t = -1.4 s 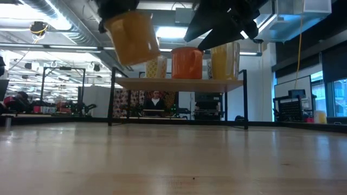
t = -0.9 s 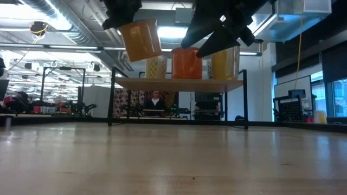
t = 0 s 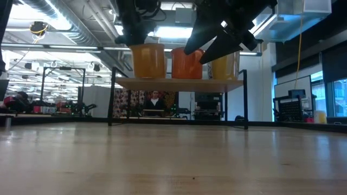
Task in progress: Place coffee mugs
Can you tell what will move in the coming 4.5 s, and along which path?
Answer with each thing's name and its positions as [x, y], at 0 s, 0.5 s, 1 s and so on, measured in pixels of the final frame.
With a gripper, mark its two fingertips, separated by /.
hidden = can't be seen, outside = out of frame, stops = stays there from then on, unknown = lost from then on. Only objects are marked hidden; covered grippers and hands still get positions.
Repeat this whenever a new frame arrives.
robot's left gripper: [142, 58]/[142, 58] [143, 60]/[145, 60] [145, 52]/[148, 51] [144, 31]/[147, 29] outside [105, 13]/[105, 12] [101, 27]/[100, 26] [96, 35]/[95, 34] [89, 42]/[88, 41] [83, 40]/[82, 39]
robot's right gripper: [186, 54]/[201, 62] [186, 54]/[201, 62] [186, 54]/[201, 62] [188, 49]/[201, 58] [191, 16]/[200, 27] outside [267, 18]/[265, 22] [281, 29]/[278, 32] [285, 39]/[282, 41] [284, 40]/[281, 43]

